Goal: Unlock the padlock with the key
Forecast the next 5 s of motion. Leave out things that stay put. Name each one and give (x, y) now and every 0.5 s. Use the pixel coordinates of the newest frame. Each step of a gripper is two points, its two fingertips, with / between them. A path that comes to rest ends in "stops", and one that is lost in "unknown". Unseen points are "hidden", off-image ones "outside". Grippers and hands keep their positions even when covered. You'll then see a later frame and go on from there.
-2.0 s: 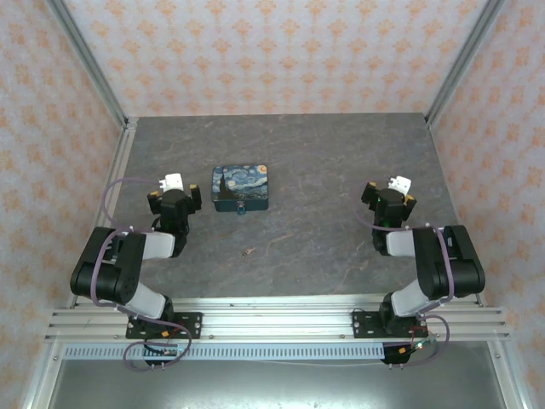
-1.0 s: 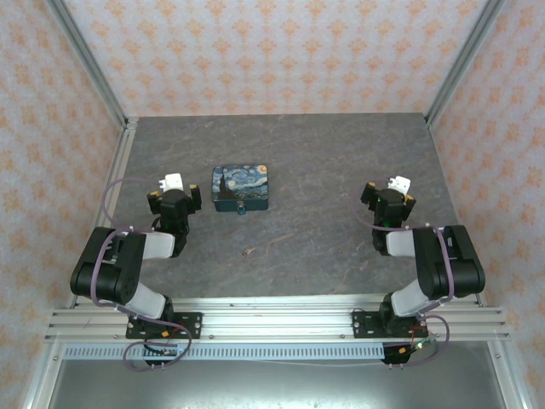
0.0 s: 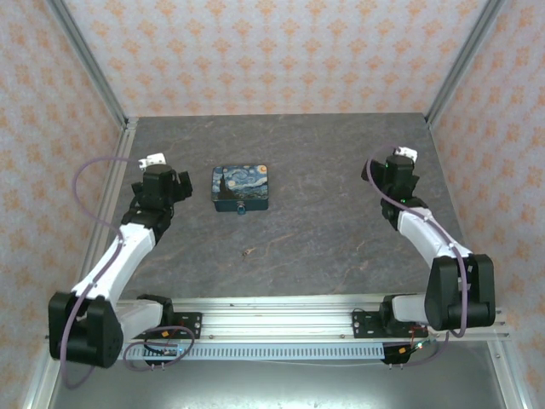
robot's left gripper: (147, 183)/(179, 176) (216, 231)/(234, 236) (245, 243)/(253, 252) (246, 246)/(252, 254) (246, 248)/(251, 254) (245, 252)/(249, 257) (249, 251)/(249, 251) (252, 244)/(252, 244) (266, 222)/(266, 222) (281, 193)/(281, 193) (282, 198)/(282, 198)
robot's right gripper: (374, 164)/(403, 174) (343, 188)/(363, 199) (319, 202)/(340, 212) (324, 203)/(345, 213) (325, 203)/(347, 213) (327, 203)/(348, 213) (327, 202)/(349, 212) (327, 201)/(347, 212) (326, 189)/(342, 202) (308, 168)/(318, 181) (284, 173)/(293, 184)

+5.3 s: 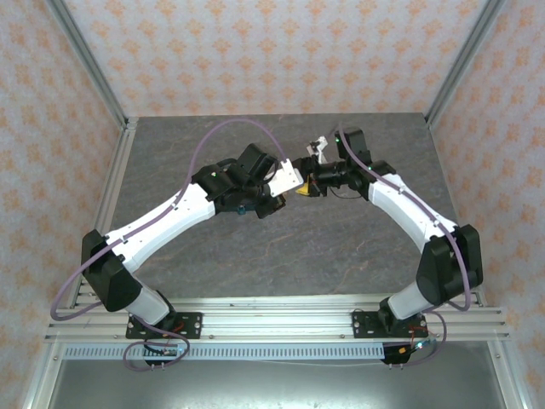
small metal keys on a ring: hidden hidden hidden (282, 162) (280, 161) (278, 159) (275, 157) (275, 156) stops
robot's left gripper: (282, 197)/(282, 197) (281, 197)/(281, 197) (277, 195)/(277, 195) (255, 172)/(273, 180) (260, 161)/(269, 159) (264, 155)/(270, 153) (267, 153)/(270, 151) (271, 151)/(271, 151) (269, 156)/(269, 156) (273, 149)/(273, 149) (263, 154)/(273, 152)
robot's right gripper: (282, 177)/(288, 185) (280, 186)/(282, 188) (280, 186)/(280, 186) (290, 158)/(290, 158) (278, 141)/(278, 141) (270, 142)/(270, 142) (269, 143)/(269, 143) (270, 144)/(270, 144) (276, 138)/(281, 145) (272, 142)/(273, 143) (271, 145)/(271, 145)

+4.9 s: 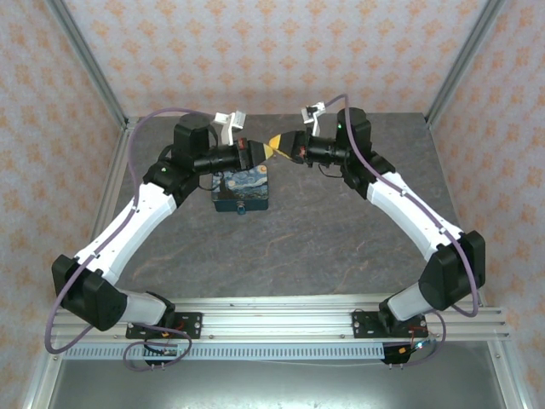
small metal keys on a ring: (273, 154) (270, 151) (265, 151) (264, 153) (262, 154) (260, 153) (258, 153) (255, 156) hidden hidden hidden
blue Starry Night tin box: (240, 188) (240, 188) (240, 188) (240, 188) (240, 188) (240, 188) (240, 188) (241, 188) (247, 187) (253, 186) (265, 184)
small blue padlock: (241, 209) (241, 209) (241, 209) (241, 209) (241, 209) (241, 209) (241, 209) (242, 209) (248, 208) (254, 207) (266, 206)
robot's left gripper: (271, 151)/(271, 151) (248, 148)/(264, 150) (254, 160)/(261, 160) (255, 149)/(260, 147) (257, 150)/(260, 149) (258, 150)/(261, 149) (258, 149)/(259, 149) (246, 161)/(246, 161) (191, 179)/(191, 179) (202, 195)/(202, 195) (240, 187)/(240, 187)
robot's right gripper: (271, 144)/(271, 144) (270, 149)/(270, 149) (265, 143)/(265, 143) (263, 147)/(263, 147) (261, 146)/(261, 146) (261, 142)/(261, 142) (259, 141)/(259, 141) (261, 140)/(269, 147) (270, 165)/(284, 174) (266, 178)/(281, 185) (290, 180)/(303, 187)

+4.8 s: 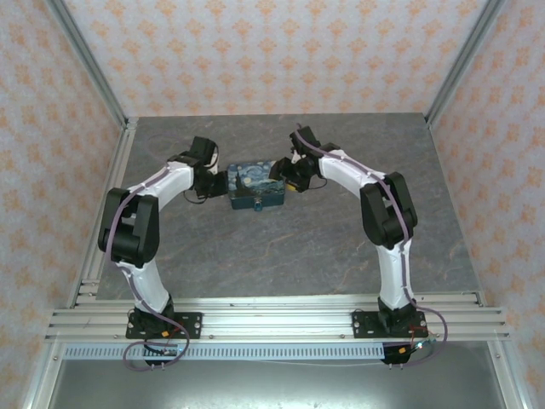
small metal keys on a ring: hidden hidden hidden hidden hidden hidden hidden hidden (250, 214) (252, 211) (260, 205)
blue Starry Night tin box: (256, 185) (279, 183) (284, 183) (284, 183) (283, 182) (283, 179) (284, 176) (282, 176) (278, 178) (277, 178) (281, 176)
small blue padlock: (258, 206) (279, 205) hidden hidden hidden hidden hidden hidden hidden (278, 193) (278, 190)
robot's left gripper: (224, 191)/(224, 191) (252, 185)/(252, 185) (239, 196)/(239, 196) (236, 215)/(236, 215) (234, 215)/(234, 215) (231, 220)/(231, 220) (230, 220)/(230, 220) (233, 218)/(233, 218) (245, 212)/(245, 212) (249, 216)/(249, 216) (257, 208)/(257, 208)
robot's right gripper: (272, 180)/(286, 187) (303, 180)/(318, 188) (292, 204)/(308, 207) (278, 210)/(293, 211) (273, 202)/(285, 203) (279, 199)/(290, 200) (280, 198)/(288, 198) (282, 196)/(286, 197) (275, 198)/(279, 199) (277, 195)/(280, 196) (277, 189)/(280, 190)

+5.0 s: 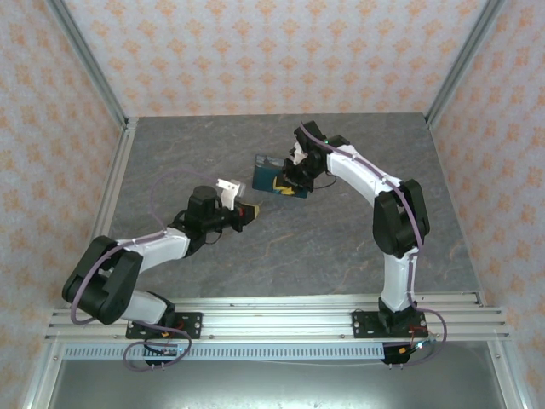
small metal keys on a ring: (260, 205) (267, 204) (270, 203) stops
robot's left gripper: (257, 208)/(257, 208) (266, 204)/(266, 204) (270, 206)/(270, 206) (269, 204)/(269, 204) stops

